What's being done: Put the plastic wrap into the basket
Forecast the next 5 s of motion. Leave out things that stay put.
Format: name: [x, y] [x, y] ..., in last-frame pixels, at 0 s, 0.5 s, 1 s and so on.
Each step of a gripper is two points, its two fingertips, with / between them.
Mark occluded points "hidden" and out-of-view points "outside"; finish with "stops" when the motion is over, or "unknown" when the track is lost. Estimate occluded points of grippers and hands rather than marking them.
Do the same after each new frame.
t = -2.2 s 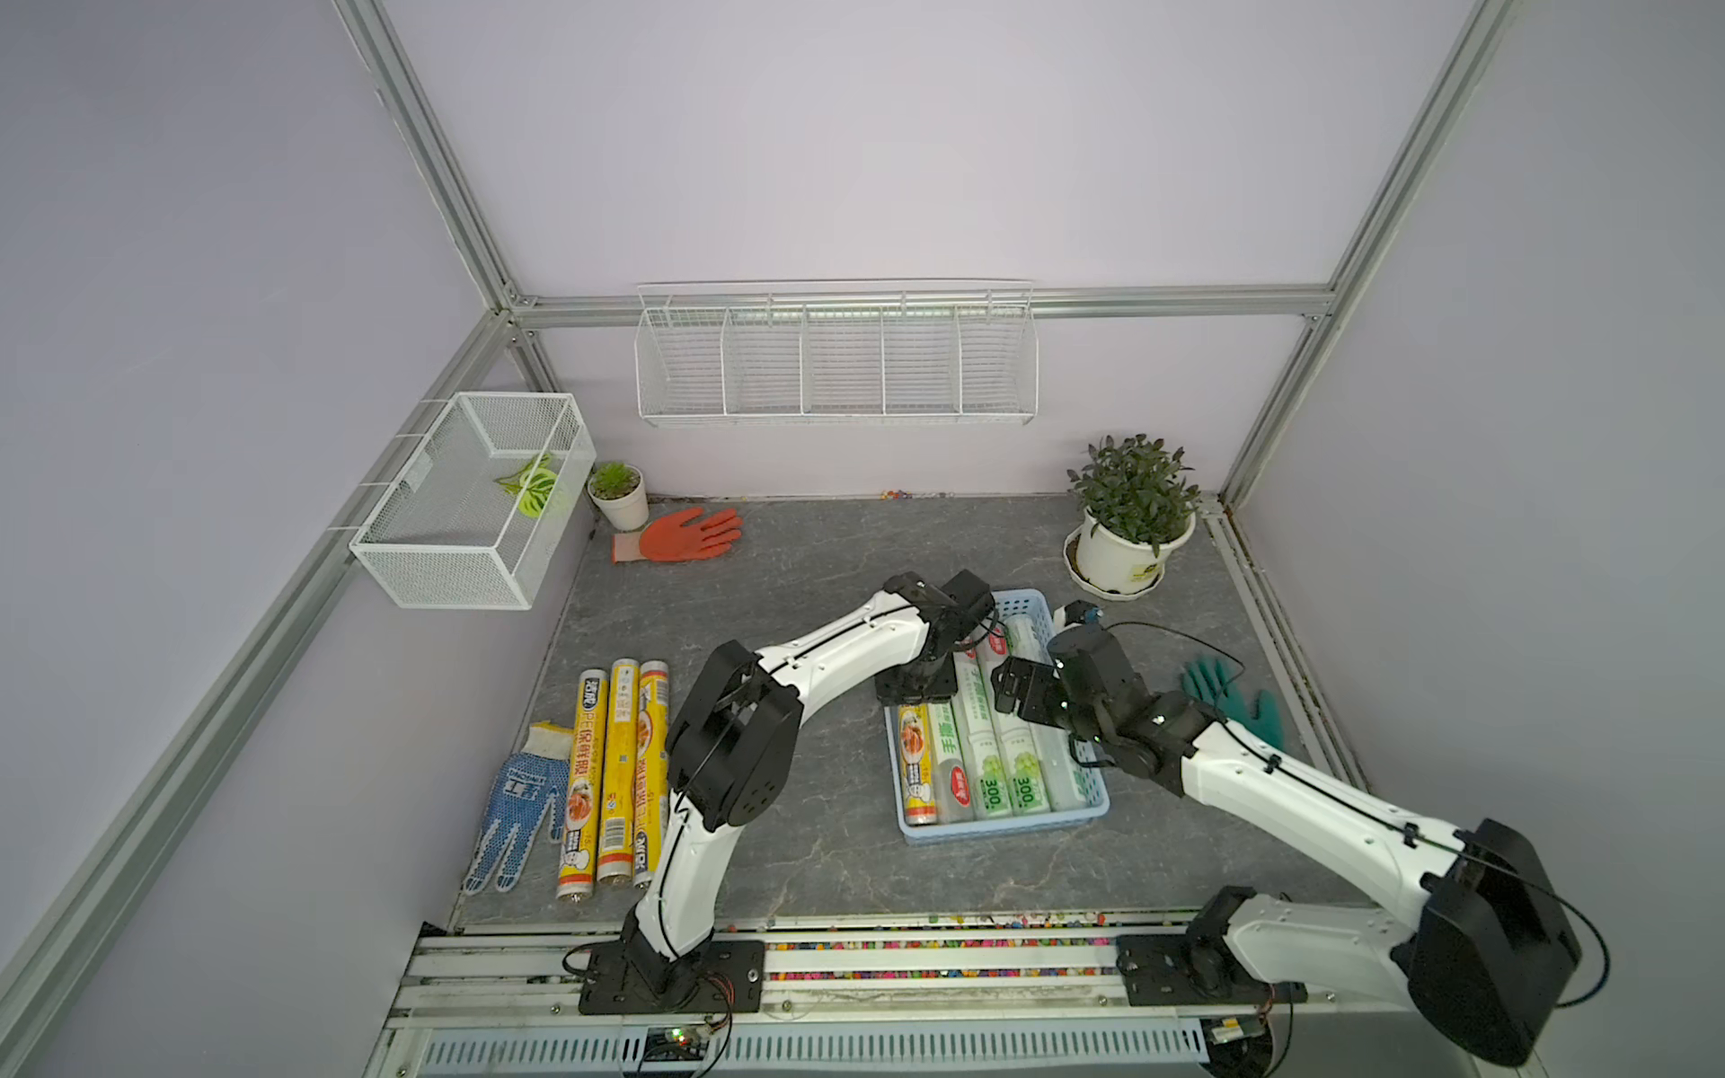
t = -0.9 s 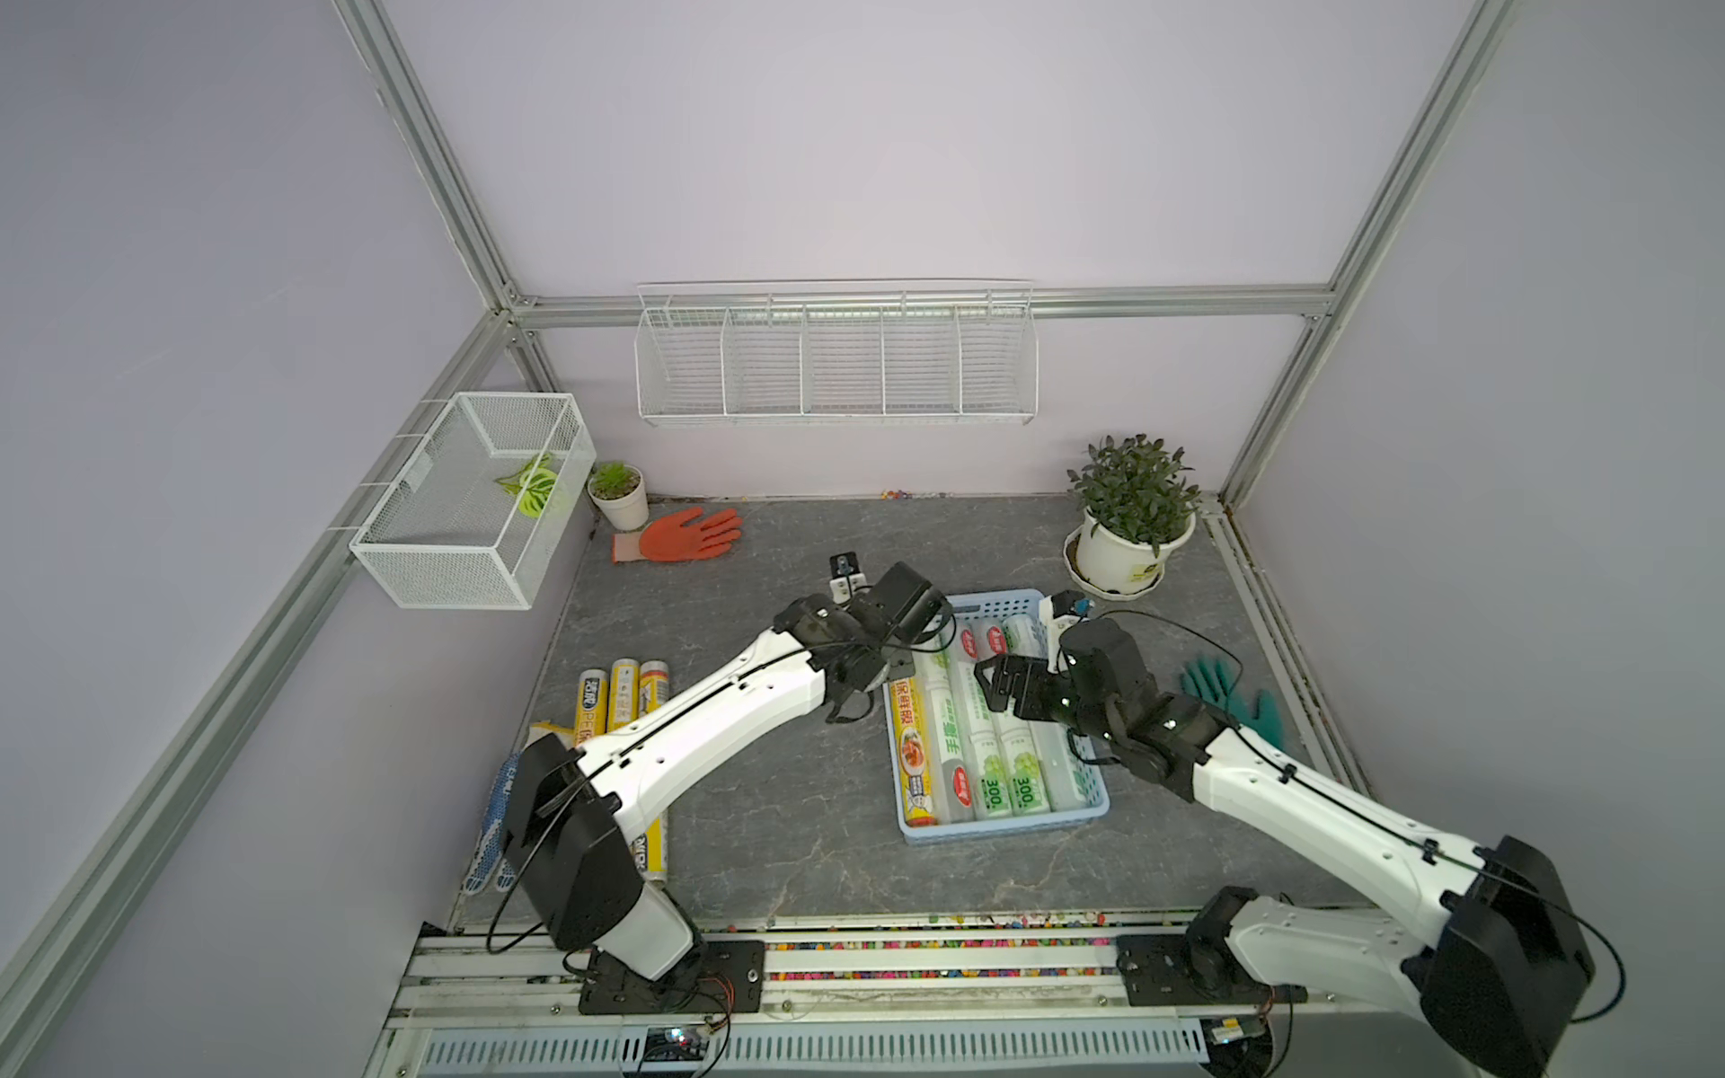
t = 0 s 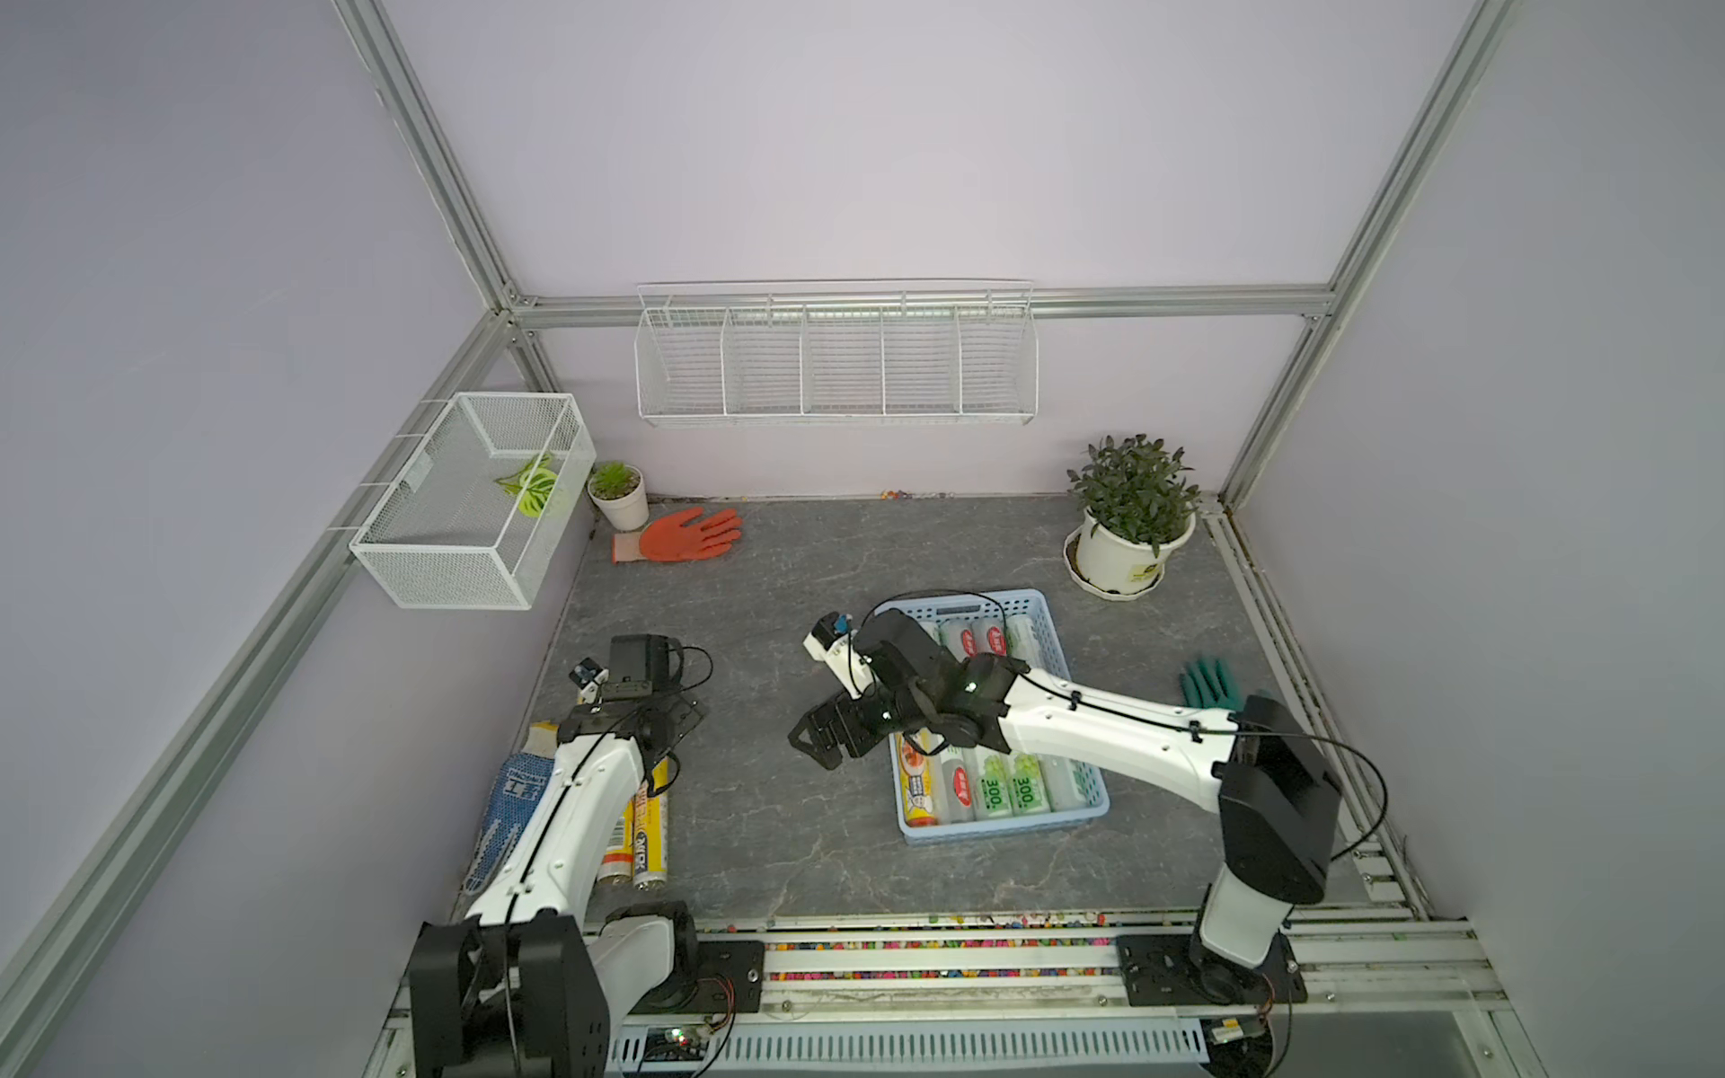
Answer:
yellow plastic wrap roll: [652, 771] [671, 761] [698, 747] [708, 737] [765, 698] [840, 665] [963, 657] [1012, 688] [1026, 702] stops
robot's left gripper: [636, 758]/[681, 711] [646, 761]/[691, 720] [683, 765]/[725, 735] [694, 753]/[719, 736] [750, 705]/[775, 692] [829, 663]/[853, 651] [965, 650]/[988, 639] [1015, 684]/[1038, 674] [1024, 706]/[1048, 695] stops
robot's right gripper: [792, 740]/[842, 703] [784, 754]/[836, 720] [792, 749]/[846, 717] [807, 743]/[863, 710] [844, 715]/[905, 688] [935, 658]/[1000, 653] [1029, 662]/[1089, 683] [1064, 668]/[1124, 694] [1067, 687]/[1128, 712] stops

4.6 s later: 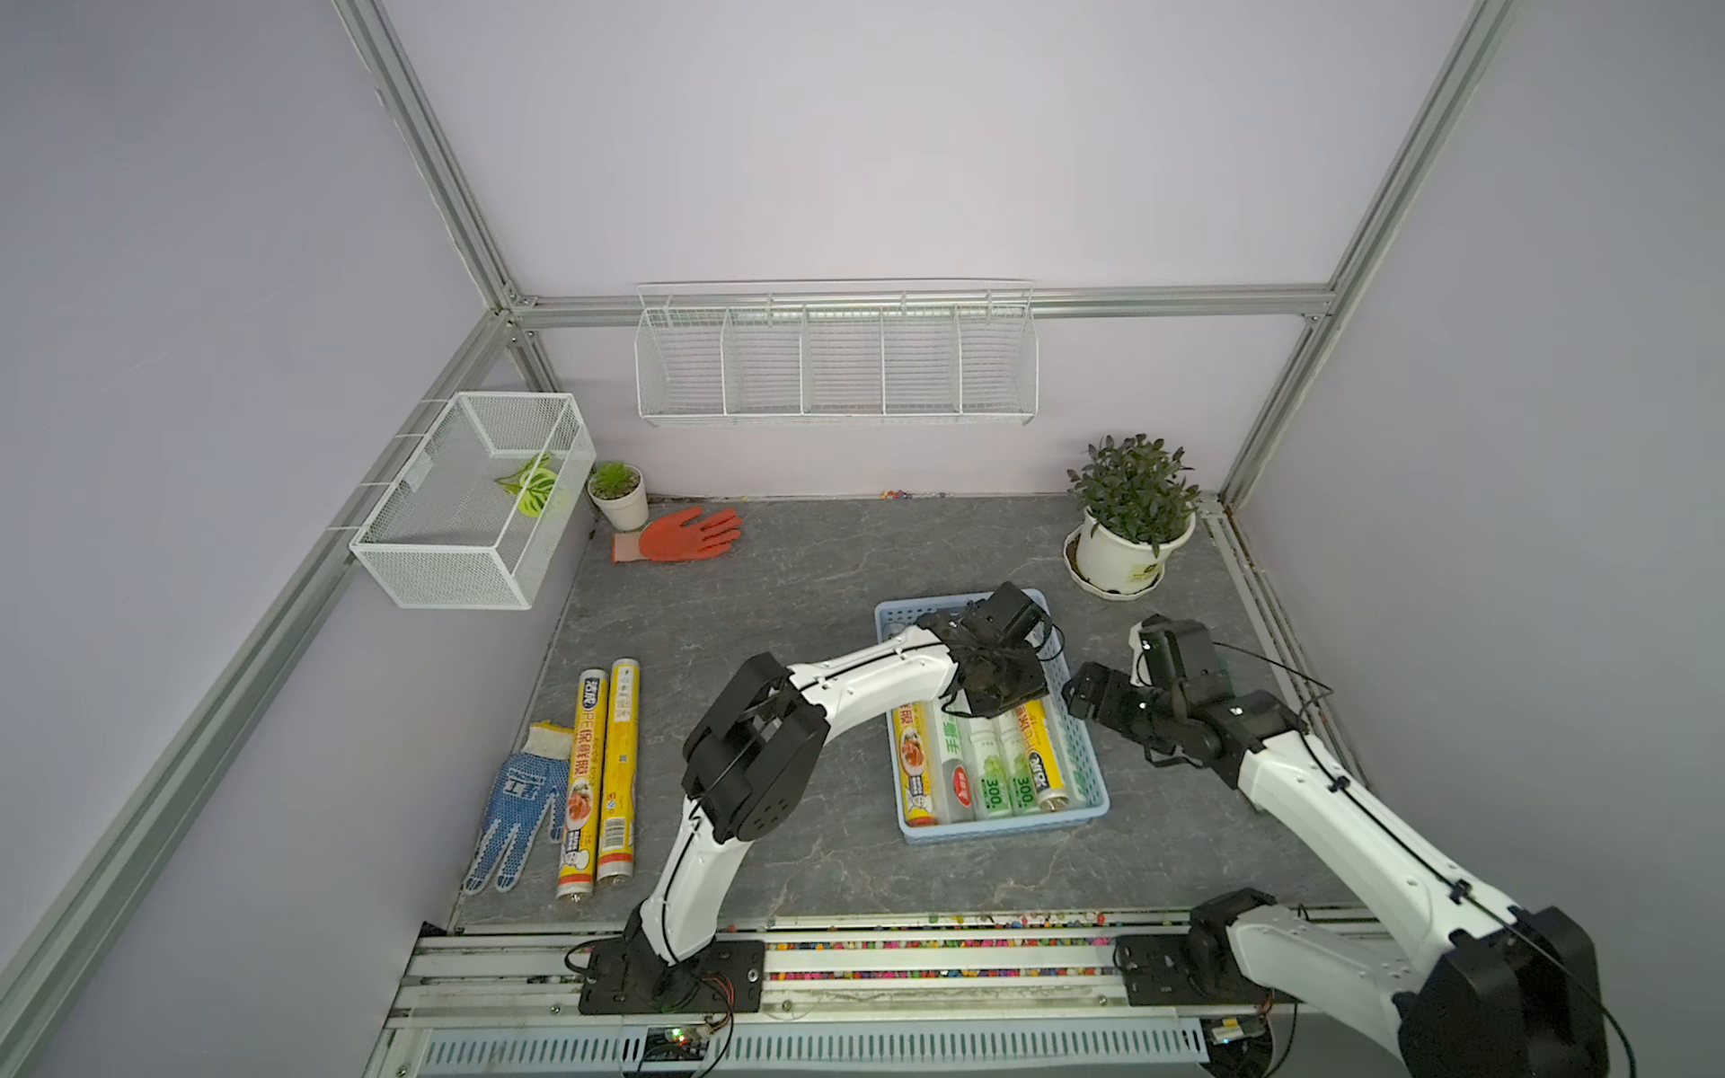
yellow plastic wrap roll: [620, 771] [620, 771] [620, 771] [620, 771] [620, 771] [620, 771] [620, 771] [633, 761] [657, 742] [678, 729] [706, 718]
robot's left gripper: [1019, 703]/[1046, 691] [1018, 701]/[1051, 688] [1006, 699]/[1041, 689] [933, 657]/[984, 645] [733, 708]/[800, 672] [619, 783]/[674, 721] [593, 776]/[639, 714] [607, 768]/[655, 713] [651, 765]/[690, 723] [666, 750]/[690, 730] [706, 741]/[727, 723]
robot's right gripper: [1064, 690]/[1124, 715] [1062, 691]/[1122, 716] [1059, 688]/[1118, 714] [1035, 658]/[1085, 677] [890, 696]/[941, 673] [782, 741]/[833, 699] [756, 755]/[807, 717] [759, 757]/[812, 721] [762, 755]/[816, 720] [787, 751]/[843, 720] [798, 738]/[855, 707]

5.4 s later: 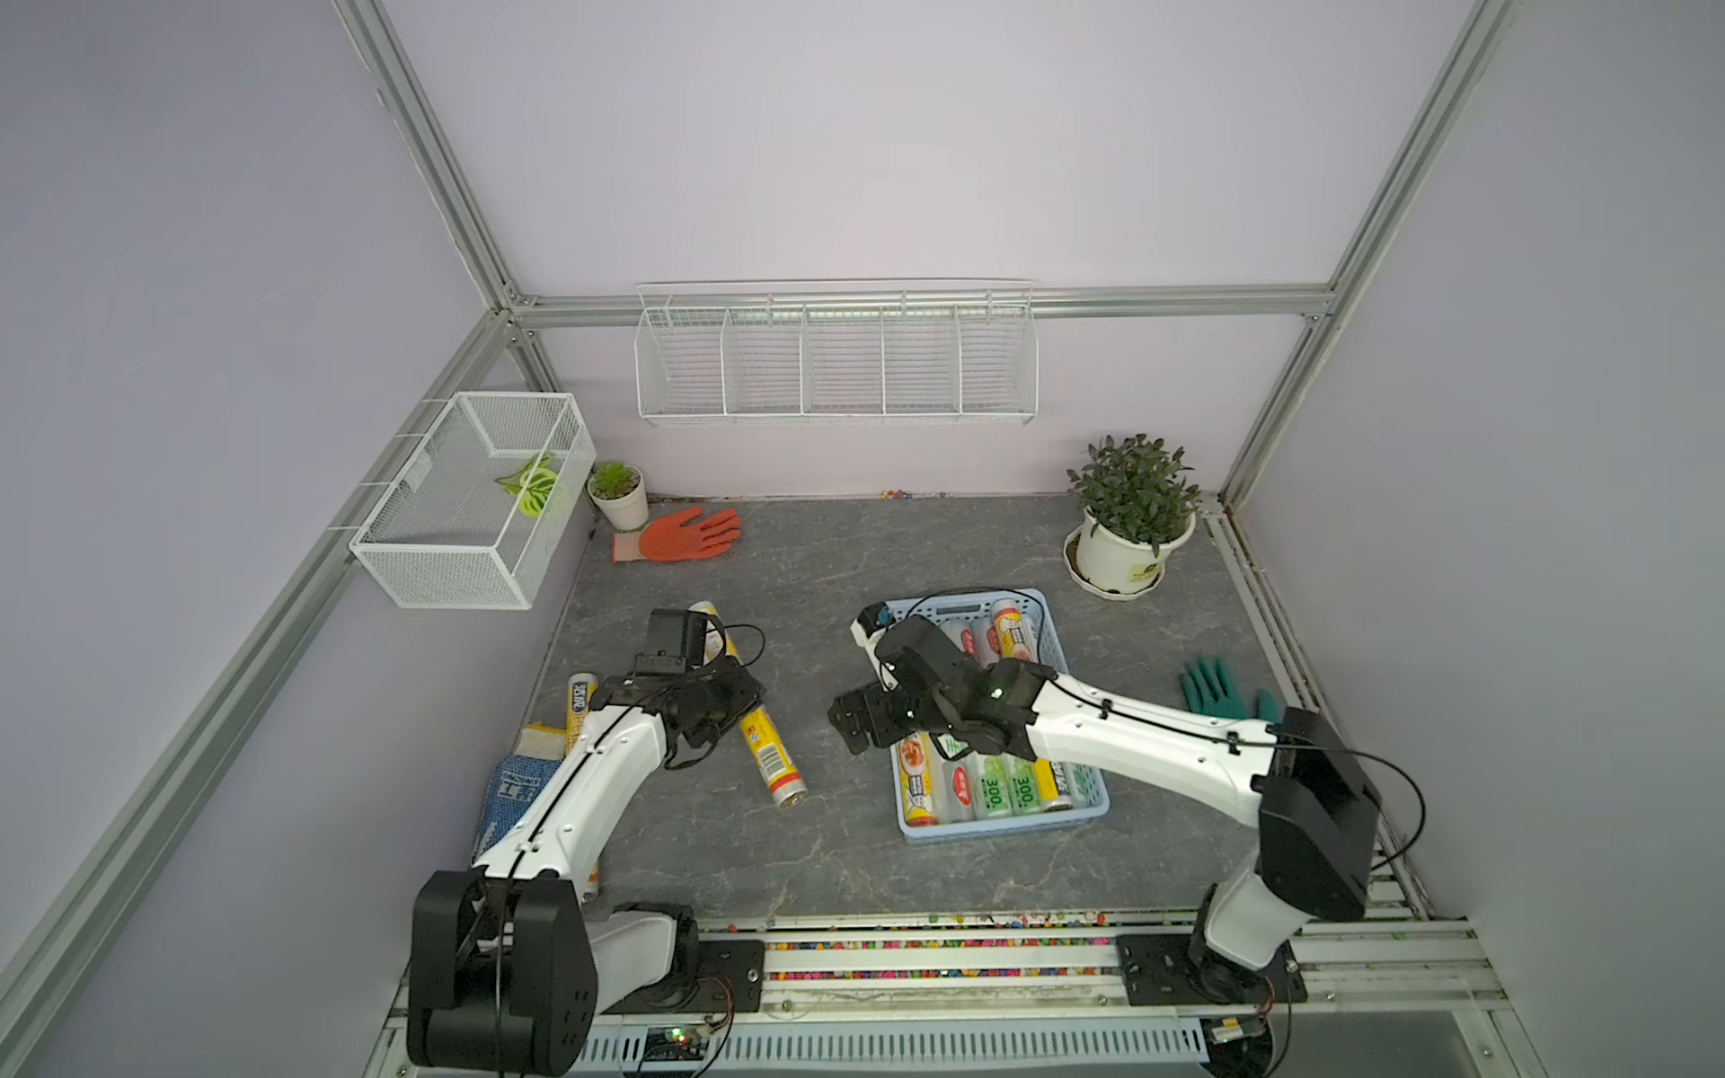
yellow plastic wrap roll: [747, 701] [838, 674] [949, 674] [968, 688] [988, 703] stops
robot's left gripper: [740, 710]/[761, 692] [836, 677]/[857, 663] [945, 675]/[968, 665] [978, 694]/[1001, 683] [984, 710]/[1006, 699] [988, 712]/[1011, 701] [987, 713]/[1011, 702] [976, 710]/[1012, 695] [901, 675]/[949, 656] [735, 704]/[788, 671] [593, 760]/[642, 696]
robot's right gripper: [831, 716]/[891, 688] [915, 672]/[979, 664] [993, 665]/[1056, 676] [1026, 675]/[1089, 693] [1027, 677]/[1090, 695] [1024, 682]/[1088, 699] [1015, 695]/[1077, 710] [1013, 694]/[1076, 708] [966, 690]/[1020, 694] [841, 722]/[893, 701] [763, 753]/[815, 721]

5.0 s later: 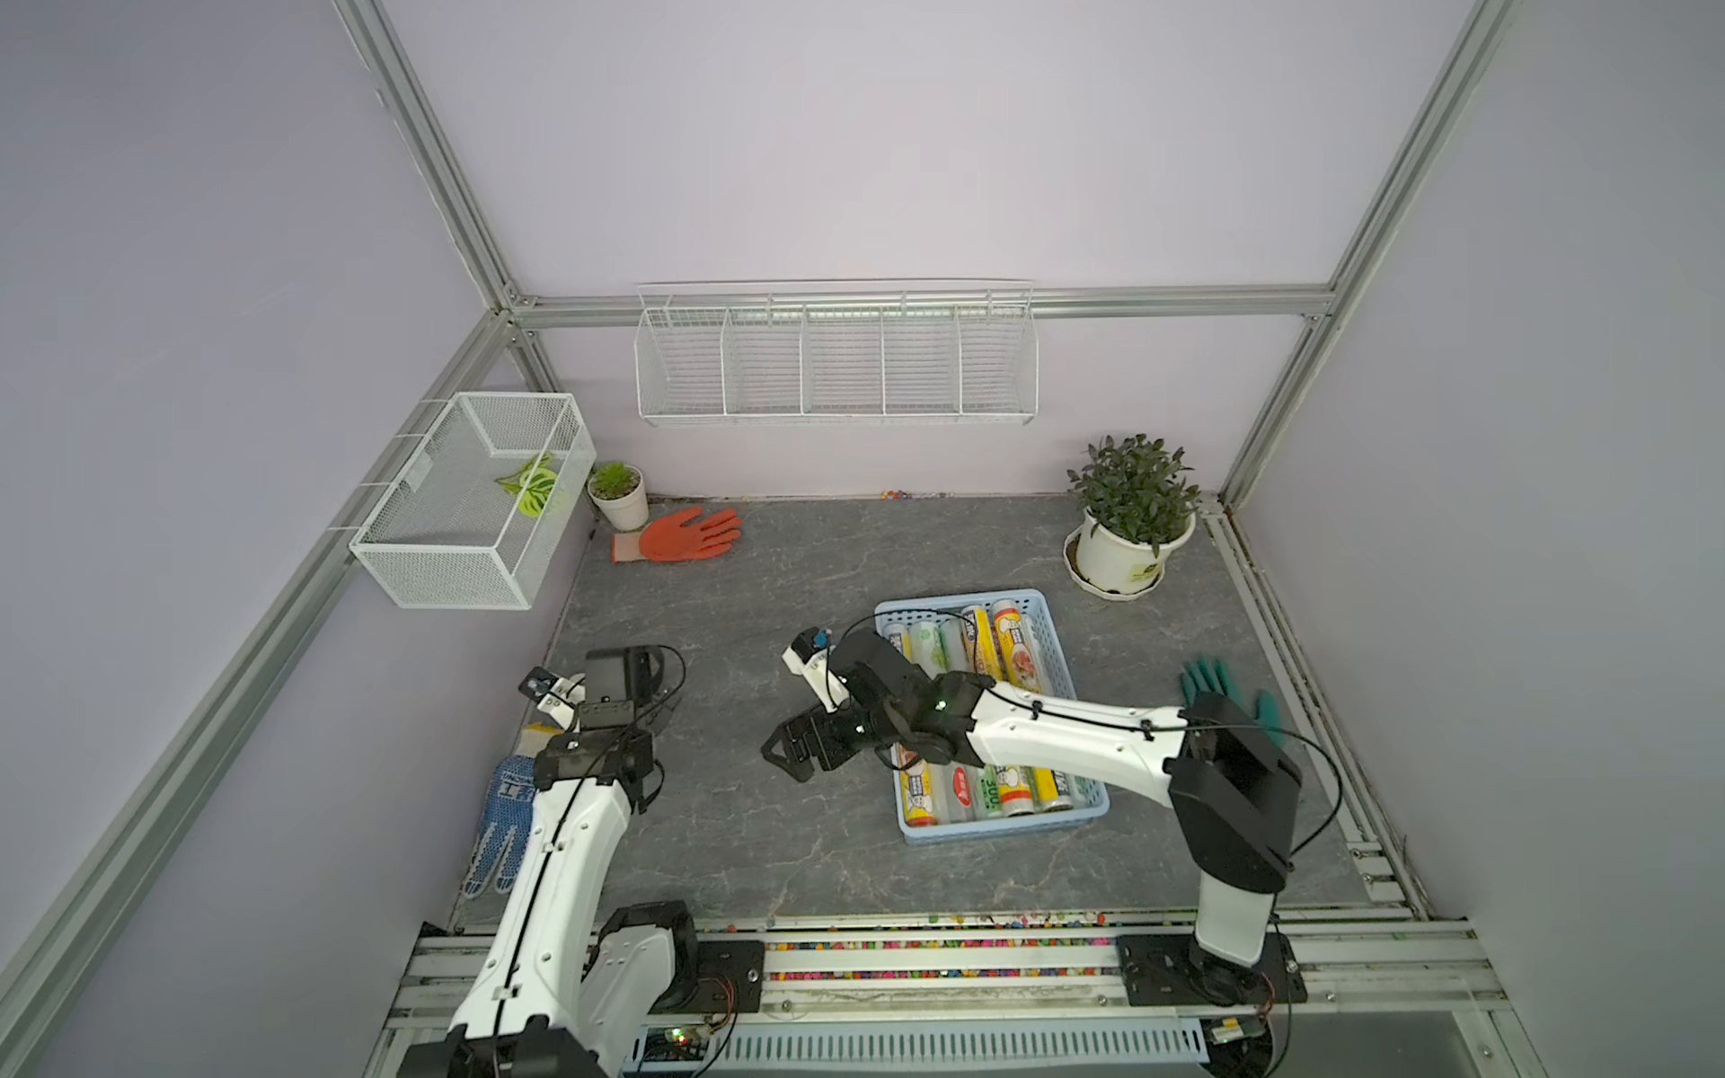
yellow plastic wrap roll: [582, 784] [582, 784] [585, 782] [592, 777] [598, 772] [607, 765] [633, 741] [654, 723] [722, 709] [818, 689] [907, 666]
robot's left gripper: [593, 760]/[642, 696] [570, 789]/[615, 726] [568, 786]/[614, 726] [593, 762]/[637, 709] [581, 747]/[629, 686] [584, 779]/[634, 723] [622, 758]/[659, 716] [649, 743]/[672, 720] [714, 722]/[738, 705] [812, 691]/[836, 677] [905, 663]/[929, 653]
robot's right gripper: [763, 753]/[815, 721] [734, 764]/[788, 733] [727, 768]/[782, 739] [745, 762]/[800, 736] [760, 745]/[815, 724] [759, 746]/[815, 725] [763, 745]/[818, 725] [771, 741]/[828, 721] [799, 723]/[857, 704] [873, 699]/[937, 681] [954, 678]/[1021, 674]

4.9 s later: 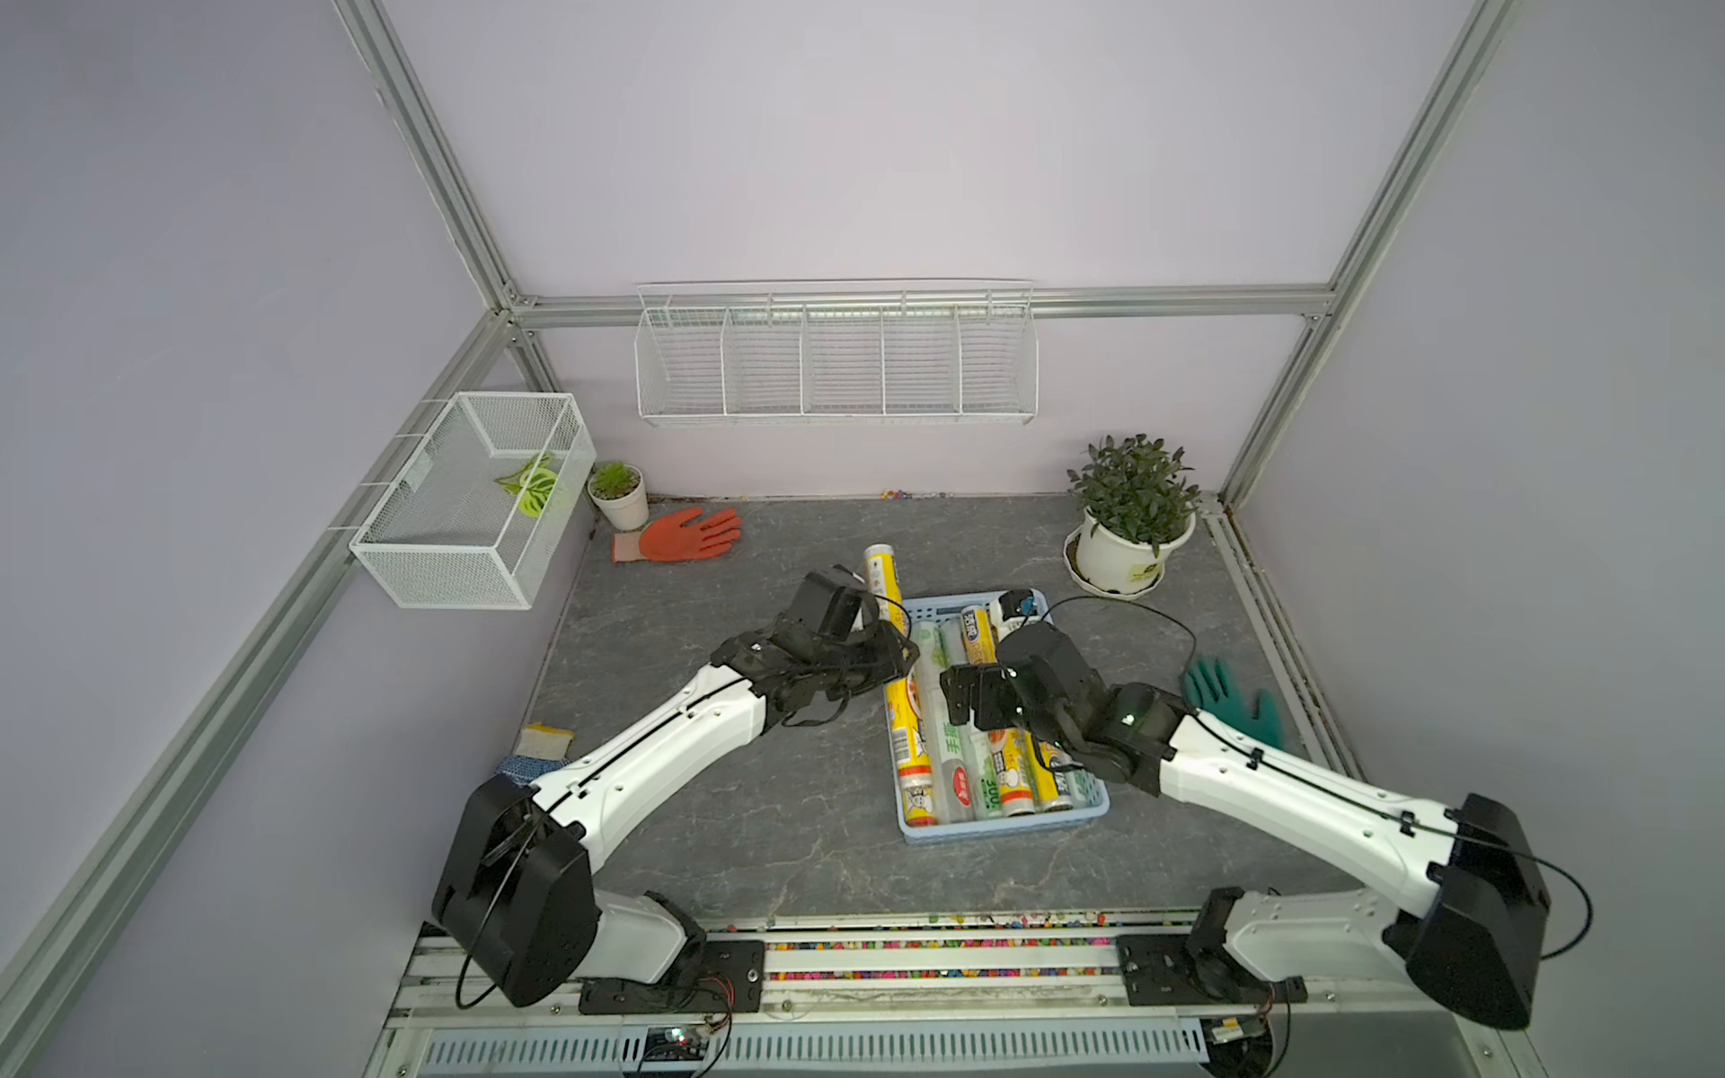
yellow plastic wrap roll: [898, 663] [943, 679] [955, 699] [959, 710] stops
robot's left gripper: [891, 664]/[915, 653] [937, 676]/[961, 666] [950, 695]/[974, 685] [952, 706]/[976, 696] [947, 711]/[972, 702] [942, 709]/[975, 697] [892, 670]/[939, 653] [694, 670]/[759, 633] [624, 691]/[692, 662] [650, 650]/[718, 637] [640, 645]/[705, 629]
robot's right gripper: [942, 678]/[1009, 672] [990, 676]/[1057, 681] [1001, 677]/[1067, 684] [1002, 681]/[1068, 689] [999, 686]/[1065, 694] [990, 697]/[1054, 703] [1070, 651]/[1143, 663] [1167, 665]/[1241, 685] [1129, 639]/[1200, 647] stops

